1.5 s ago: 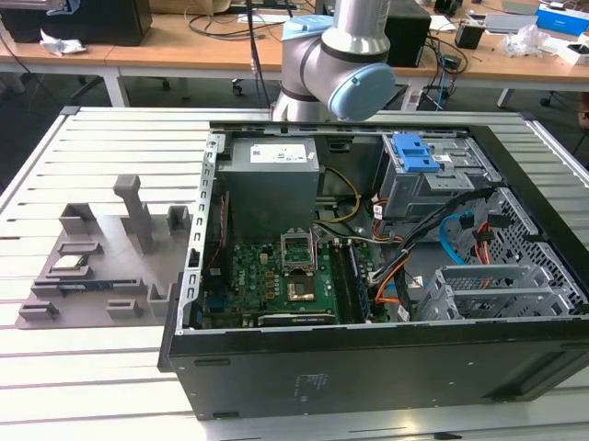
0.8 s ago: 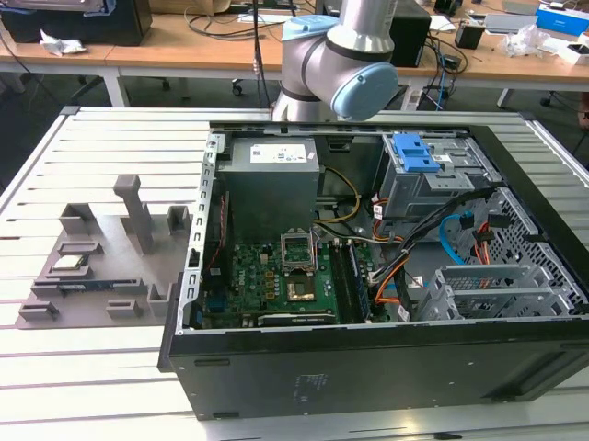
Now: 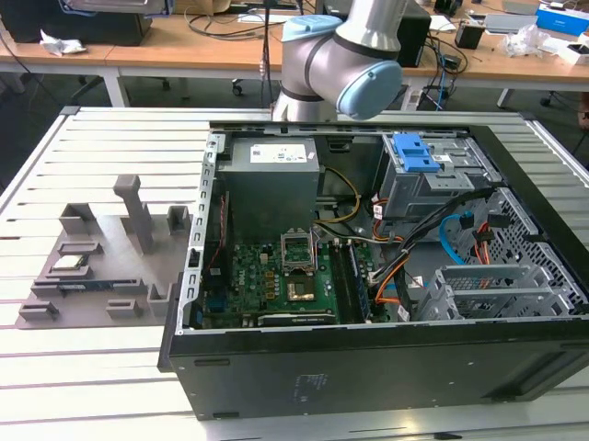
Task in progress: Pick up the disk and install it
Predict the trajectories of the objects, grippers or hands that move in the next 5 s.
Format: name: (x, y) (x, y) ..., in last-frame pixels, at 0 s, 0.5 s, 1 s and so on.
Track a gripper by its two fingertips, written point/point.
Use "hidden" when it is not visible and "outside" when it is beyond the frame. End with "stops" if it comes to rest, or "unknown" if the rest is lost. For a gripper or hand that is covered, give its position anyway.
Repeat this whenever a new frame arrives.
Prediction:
hard disk in blue caddy: (114, 5) (133, 5) (151, 5) (176, 6) (196, 6) (221, 7) (239, 7) (254, 7) (263, 8) (263, 10) (263, 14)

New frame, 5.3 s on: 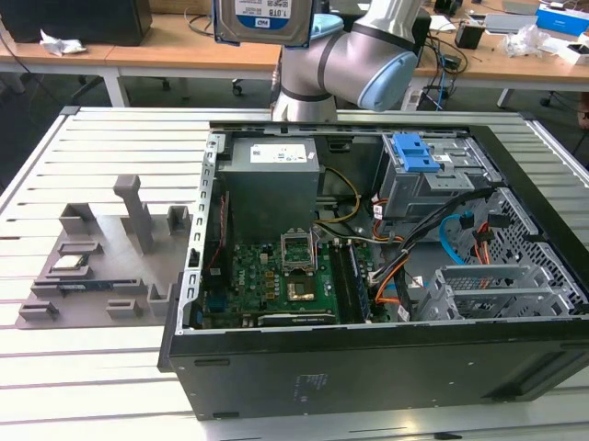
hard disk in blue caddy: (263, 17) (264, 19) (264, 22) (264, 24) (264, 27) (265, 29) (265, 32) (266, 34) (266, 37) stops
gripper: outside outside outside outside outside outside/(247, 3) (247, 1)/(247, 10) (247, 7)/(248, 17) (248, 14)/(249, 24) (249, 20)/(249, 30) (249, 24)/(249, 34)

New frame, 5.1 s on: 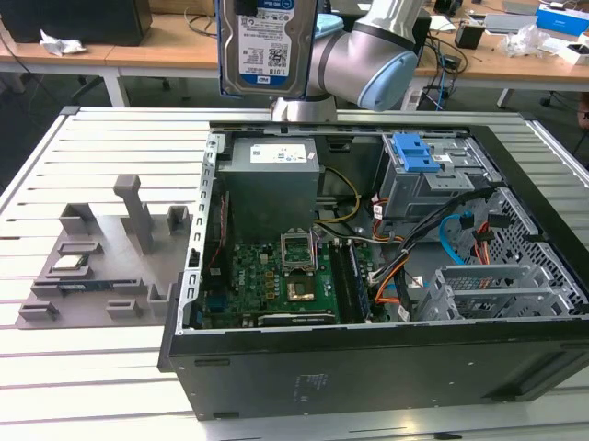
hard disk in blue caddy: (267, 41) (267, 42) (267, 43) (267, 45) (267, 49) (267, 52) (268, 55) (268, 59) (269, 63) (269, 68) (269, 74)
gripper: (249, 24)/(249, 34) (249, 24)/(249, 34) (249, 27)/(250, 37) (249, 32)/(250, 43) (250, 38)/(250, 49) (250, 45)/(251, 57) (251, 52)/(251, 64) (251, 58)/(252, 70) (251, 63)/(252, 77) (252, 68)/(253, 82) (252, 73)/(253, 87)

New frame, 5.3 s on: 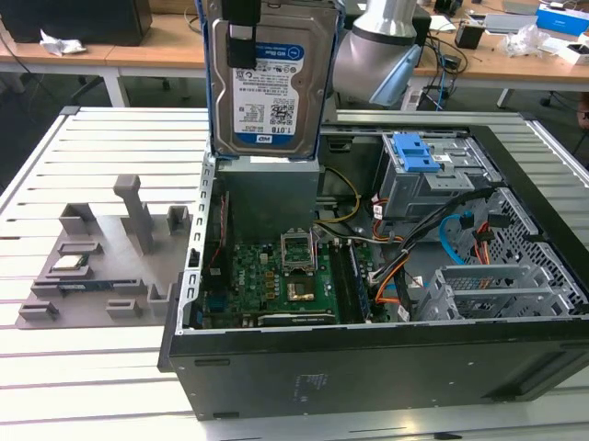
hard disk in blue caddy: (270, 77) (270, 82) (270, 86) (271, 90) (271, 96) (271, 101) (272, 108) (272, 116) (272, 123) (273, 130) (276, 134)
gripper: (252, 76)/(253, 90) (253, 83)/(254, 98) (253, 87)/(254, 103) (253, 91)/(254, 108) (254, 96)/(255, 112) (254, 103)/(255, 120) (254, 108)/(255, 126) (255, 117)/(256, 136) (255, 125)/(257, 145) (256, 132)/(257, 153) (257, 136)/(258, 158)

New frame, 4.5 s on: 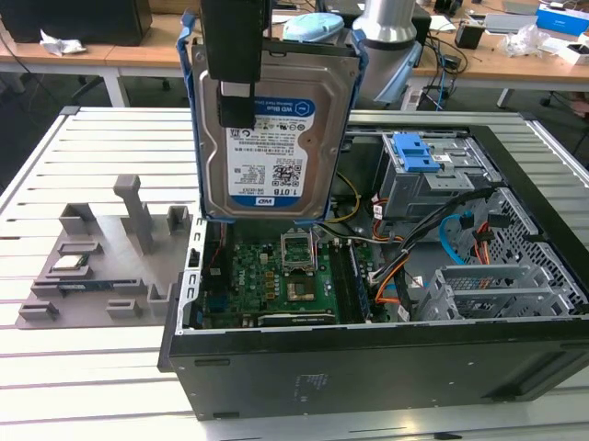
hard disk in blue caddy: (273, 130) (276, 134) (296, 136) (327, 136) (353, 136) (379, 137) (403, 137) (418, 137) (435, 137) (451, 138) (466, 140)
gripper: (256, 132)/(257, 153) (257, 136)/(258, 158) (275, 135)/(277, 157) (303, 134)/(307, 155) (328, 133)/(334, 154) (347, 132)/(354, 153) (368, 131)/(377, 152) (382, 130)/(391, 151) (397, 129)/(407, 150) (412, 129)/(423, 149) (427, 128)/(438, 148)

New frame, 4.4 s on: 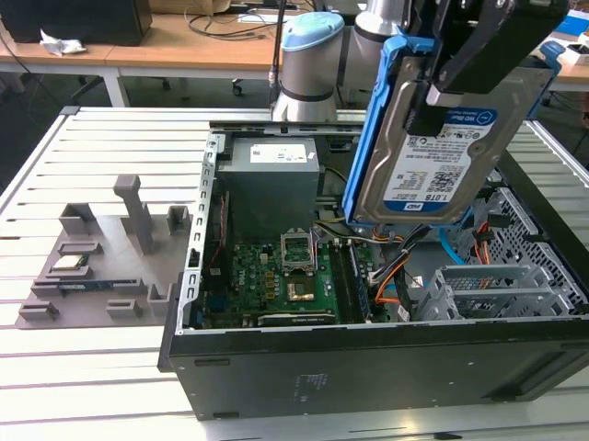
hard disk in blue caddy: (448, 138) (463, 139) (477, 141) (492, 143) (506, 144) (524, 146) (543, 147) (561, 148) (579, 149) (583, 161) (583, 175)
gripper: (410, 129)/(421, 149) (424, 128)/(435, 149) (436, 129)/(448, 149) (448, 132)/(461, 153) (469, 133)/(482, 153) (491, 133)/(506, 153) (507, 133)/(522, 152) (523, 133)/(540, 153) (548, 135)/(566, 154) (556, 146)/(574, 166) (556, 160)/(574, 180)

